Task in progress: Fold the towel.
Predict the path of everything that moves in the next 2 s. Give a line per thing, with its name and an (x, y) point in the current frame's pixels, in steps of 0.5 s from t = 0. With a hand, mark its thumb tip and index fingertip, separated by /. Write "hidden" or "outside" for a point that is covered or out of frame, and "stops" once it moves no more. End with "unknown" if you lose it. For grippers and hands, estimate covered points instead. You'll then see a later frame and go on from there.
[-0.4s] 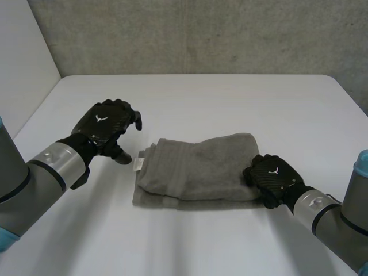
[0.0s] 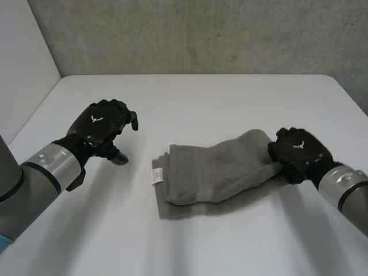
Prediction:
gray towel: (217, 174) (199, 180) (189, 183) stops
left hand: (125, 162)/(135, 129) (121, 146)/(130, 110) (135, 149)/(142, 113) (159, 178)/(164, 145) (159, 193)/(163, 163)
right hand: (277, 166)/(272, 159) (208, 160)/(202, 150) (185, 171)/(174, 145) (215, 194)/(197, 146) (217, 196)/(198, 148)

